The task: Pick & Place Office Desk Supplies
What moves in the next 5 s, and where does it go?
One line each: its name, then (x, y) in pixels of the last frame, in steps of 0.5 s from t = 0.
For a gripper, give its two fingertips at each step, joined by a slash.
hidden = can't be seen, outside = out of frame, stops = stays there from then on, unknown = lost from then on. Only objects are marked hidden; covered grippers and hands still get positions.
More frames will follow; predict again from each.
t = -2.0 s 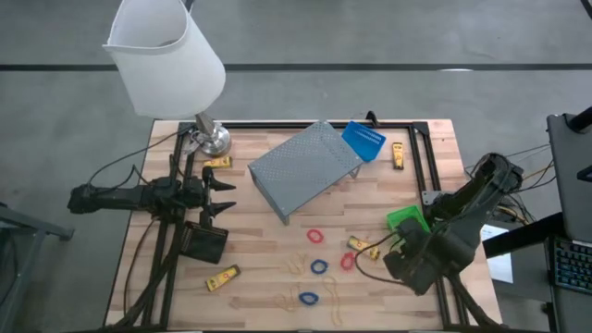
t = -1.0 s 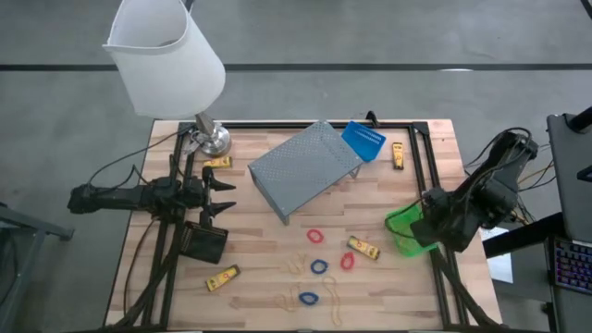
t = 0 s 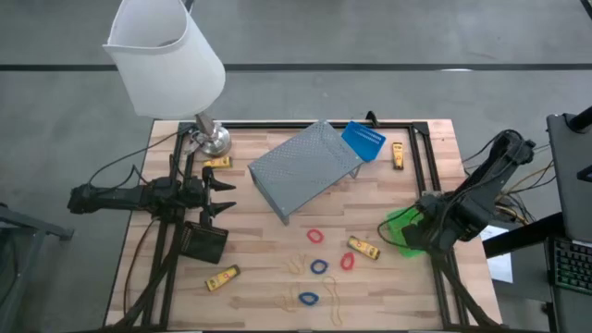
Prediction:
tan rubber band: (416, 225) (405, 231) (399, 235) (399, 236) (401, 236) stops
robot's right gripper: (422, 232)/(422, 232) (412, 241)/(412, 241) (410, 241)/(410, 241) (407, 243)/(412, 241) (405, 241)/(412, 238) (383, 236)/(389, 233) (356, 257)/(361, 253) (330, 293)/(336, 290) (333, 307)/(339, 305) (336, 303)/(343, 301) (336, 296)/(342, 294)

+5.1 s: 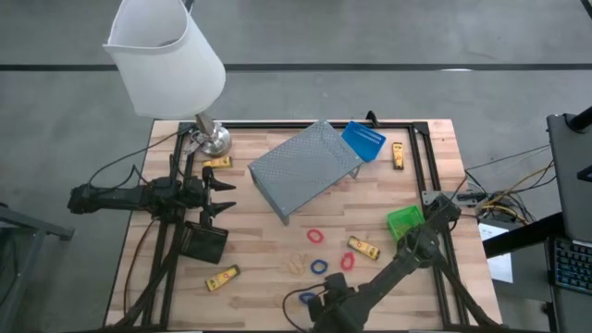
robot's right gripper: (336, 296)/(342, 294) (333, 293)/(339, 290) (318, 288)/(324, 285) (304, 290)/(309, 285) (277, 288)/(281, 281) (307, 241)/(310, 236) (340, 231)/(343, 227) (327, 253)/(329, 250) (330, 273)/(333, 271) (329, 291)/(338, 287) (331, 292)/(340, 289)

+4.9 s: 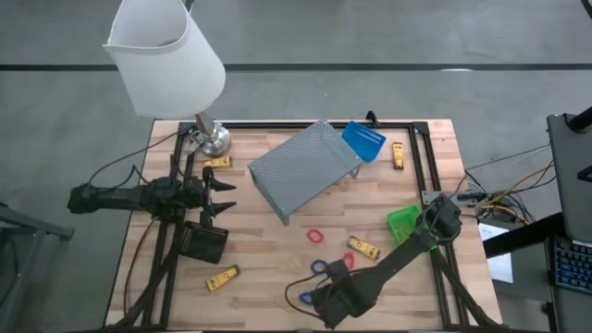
robot's right gripper: (331, 292)/(340, 289) (331, 296)/(340, 293) (334, 295)/(338, 293) (336, 294)/(336, 294) (334, 291)/(334, 291) (336, 291)/(336, 291) (354, 274)/(354, 274) (367, 257)/(367, 257) (399, 229)/(399, 229) (415, 222)/(415, 222) (416, 225)/(416, 225)

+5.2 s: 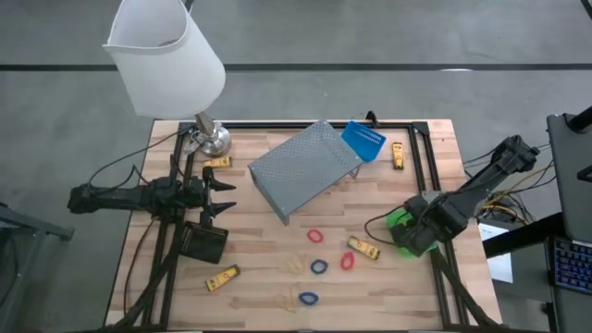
robot's right gripper: (412, 230)/(412, 230) (406, 234)/(406, 234) (406, 234)/(406, 234) (404, 235)/(407, 234) (401, 236)/(409, 233) (395, 234)/(401, 232) (359, 224)/(363, 221) (325, 242)/(330, 238) (302, 252)/(307, 249) (298, 260)/(303, 257) (298, 263)/(304, 260)

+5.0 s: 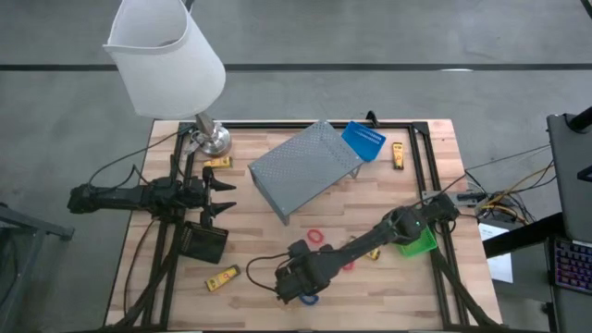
robot's right gripper: (298, 263)/(304, 260) (301, 264)/(306, 261) (304, 262)/(304, 262) (303, 262)/(303, 262) (310, 255)/(310, 255) (316, 255)/(316, 255) (322, 254)/(322, 254) (357, 232)/(357, 232) (389, 213)/(389, 213) (412, 208)/(412, 208) (413, 208)/(413, 208)

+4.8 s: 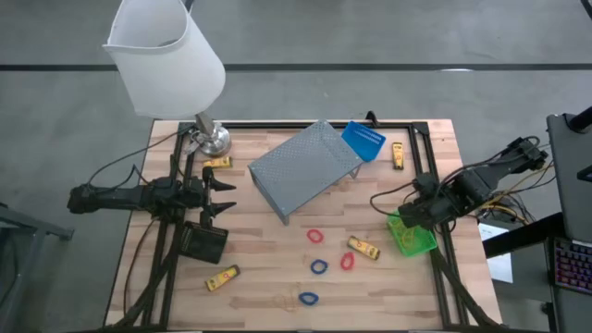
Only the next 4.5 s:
robot's right gripper: (416, 210)/(416, 210) (410, 211)/(410, 211) (419, 224)/(419, 224) (415, 230)/(415, 230) (406, 233)/(406, 233) (402, 233)/(402, 233) (398, 234)/(404, 232) (396, 226)/(400, 224) (375, 228)/(378, 226) (344, 259)/(347, 256)

